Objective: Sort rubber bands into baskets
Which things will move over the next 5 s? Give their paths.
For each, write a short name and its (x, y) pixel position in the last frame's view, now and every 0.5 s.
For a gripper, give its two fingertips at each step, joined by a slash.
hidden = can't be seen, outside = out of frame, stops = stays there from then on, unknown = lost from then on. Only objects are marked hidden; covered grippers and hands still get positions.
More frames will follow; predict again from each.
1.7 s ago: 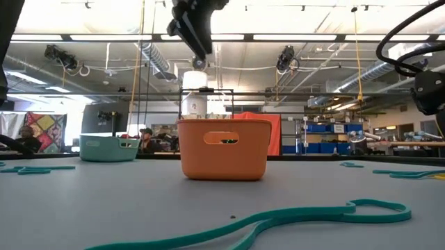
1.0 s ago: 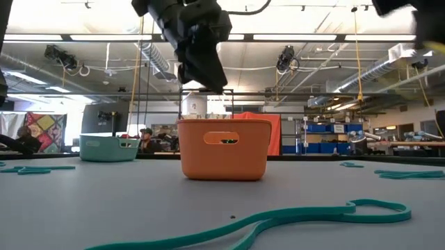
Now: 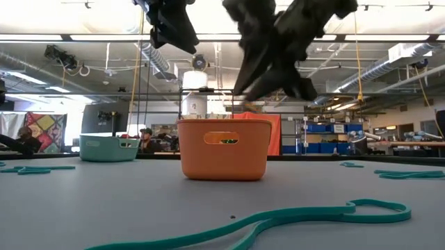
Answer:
yellow rubber band: hidden hidden hidden hidden hidden (353, 85) (286, 67) (271, 54) (256, 41) (235, 76) (222, 112)
robot's left gripper: (194, 53)/(197, 45) (185, 68)/(187, 62) (188, 80)/(190, 72) (196, 73)/(198, 64) (198, 68)/(199, 64) (229, 20)/(229, 12) (250, 15)/outside (266, 21)/outside (262, 13)/(262, 12) (233, 52)/(233, 51) (209, 93)/(209, 93)
robot's right gripper: (235, 95)/(243, 104) (256, 85)/(277, 105) (437, 112)/outside outside outside (347, 57)/(347, 57) (279, 21)/(280, 21) (257, 3)/(257, 3) outside outside/(260, 4) (270, 18)/(277, 38)

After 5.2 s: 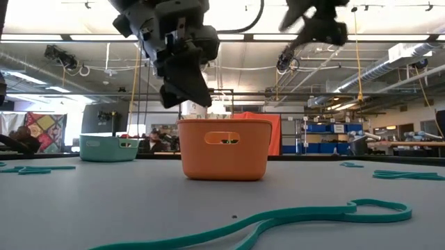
teal rubber band: (407, 175) (407, 175) (407, 175) (407, 175) (406, 175) (326, 73) (340, 87) (378, 131) (416, 175) stops
robot's left gripper: (208, 105)/(209, 104) (206, 112)/(212, 96) (206, 65)/(211, 51) (212, 54)/(216, 38) (215, 52)/(219, 35) (232, 30)/(235, 12) (232, 32)/(235, 14) (231, 38)/(235, 22) (233, 55)/(238, 40) stops
robot's right gripper: (280, 32)/(289, 50) (337, 93)/(345, 104) (392, 150)/(395, 156) (422, 172)/(413, 175) (417, 182)/(417, 182) (317, 34)/(317, 34) (439, 90)/(439, 90) outside outside outside outside

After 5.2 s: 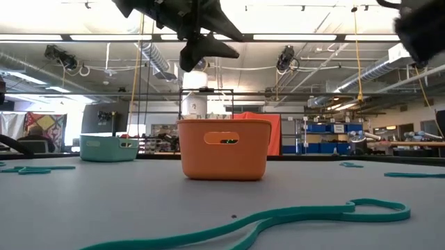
yellow rubber band: hidden hidden hidden (283, 77) (274, 79) (211, 72) (138, 61) (170, 60) (202, 60) (222, 76) (221, 101)
robot's left gripper: (238, 56)/(244, 41) (255, 53)/(260, 35) (267, 57)/(273, 38) (280, 62)/(289, 42) (285, 51)/(285, 51) (215, 47)/(216, 46) (125, 36)/(125, 36) (124, 22)/(124, 22) (199, 23)/(199, 23) (232, 47)/(232, 47) (235, 67)/(235, 67)
robot's right gripper: outside (357, 81)/(357, 81) (299, 64)/(299, 64) (277, 35)/(277, 35) (271, 31)/(271, 31) (285, 43)/(292, 52) (303, 85)/(311, 91) (299, 87)/(306, 94) outside outside (296, 27)/(299, 43)

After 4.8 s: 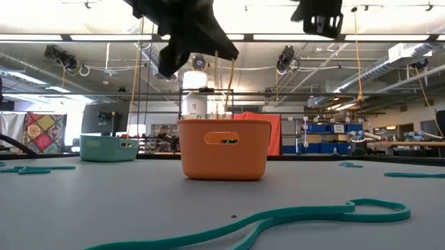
yellow rubber band: (224, 88) (216, 119) hidden hidden hidden hidden hidden hidden hidden hidden hidden
teal rubber band: (351, 165) (351, 165) (351, 165) (351, 165) (351, 165) (342, 157) (305, 106) (282, 52) (282, 35) (289, 39) (291, 45)
robot's left gripper: (236, 56)/(236, 56) (226, 97)/(227, 96) (232, 92)/(249, 69) (238, 71)/(254, 43) (217, 41)/(227, 14) (191, 49)/(197, 32) (223, 49)/(231, 33) (256, 52)/(264, 37) (287, 43)/(293, 24) (293, 22)/(293, 19) (287, 46)/(291, 34)
robot's right gripper: (294, 3)/(294, 21) (308, 49)/(313, 61) (332, 89)/(339, 90) (344, 142)/(352, 141) (349, 165)/(357, 164) (351, 170)/(351, 170) (291, 79)/(291, 79) (270, 5)/(270, 5) outside (273, 1)/(273, 1) (274, 7)/(274, 7)

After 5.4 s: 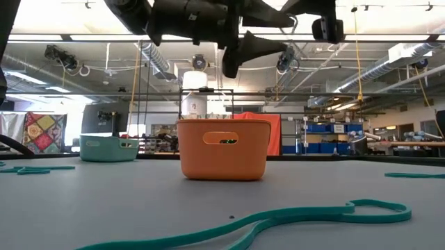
teal rubber band: (288, 50) (289, 43) (229, 38) hidden hidden hidden hidden hidden hidden hidden hidden
robot's left gripper: (286, 46)/(293, 24) (288, 39)/(291, 28) (266, 25)/(266, 24) (139, 15)/(139, 15) outside outside outside outside outside outside outside
robot's right gripper: (282, 15)/(282, 15) (281, 14)/(281, 14) outside/(273, 1) (286, 17)/(294, 40) (306, 53)/(315, 73) (307, 53)/(315, 72) (284, 41)/(292, 65) (261, 58)/(268, 83) (230, 76)/(235, 95) (225, 64)/(230, 84) (234, 61)/(239, 84)

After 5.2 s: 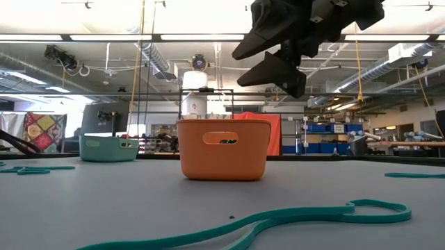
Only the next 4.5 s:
robot's left gripper: outside outside outside outside outside outside outside outside (8, 134)/outside (34, 165)/(11, 165)
robot's right gripper: (235, 59)/(240, 84) (243, 67)/(251, 93) (257, 87)/(267, 110) (256, 86)/(266, 110) (253, 88)/(262, 111) (252, 91)/(258, 111) (258, 89)/(262, 111) (272, 96)/(276, 118) (272, 94)/(280, 118) (271, 94)/(282, 118)

